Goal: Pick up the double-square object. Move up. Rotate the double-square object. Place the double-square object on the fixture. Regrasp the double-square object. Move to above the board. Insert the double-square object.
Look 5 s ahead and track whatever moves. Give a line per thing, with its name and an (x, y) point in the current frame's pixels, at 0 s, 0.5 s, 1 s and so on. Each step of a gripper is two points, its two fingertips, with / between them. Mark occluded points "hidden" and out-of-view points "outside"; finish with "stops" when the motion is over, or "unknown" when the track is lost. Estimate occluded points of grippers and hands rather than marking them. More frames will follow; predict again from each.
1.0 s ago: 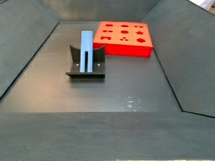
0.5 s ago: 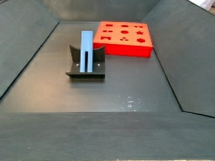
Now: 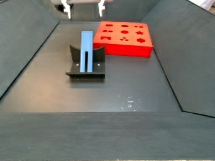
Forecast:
blue double-square peg: (87, 51) (87, 51) (88, 48) (93, 32) (99, 12) (103, 3) hidden hidden hidden hidden hidden
gripper: (74, 21)/(100, 19) (75, 38)/(99, 37) (83, 43)/(94, 42) (89, 26)/(100, 25) (93, 6)/(105, 5) outside outside outside outside outside outside

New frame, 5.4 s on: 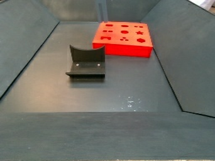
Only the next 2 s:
blue double-square peg: (102, 6) (101, 9) (105, 10) (106, 14) (106, 14)
gripper: outside outside (100, 0)/outside (100, 5)/(110, 4) (101, 5)/(110, 4)

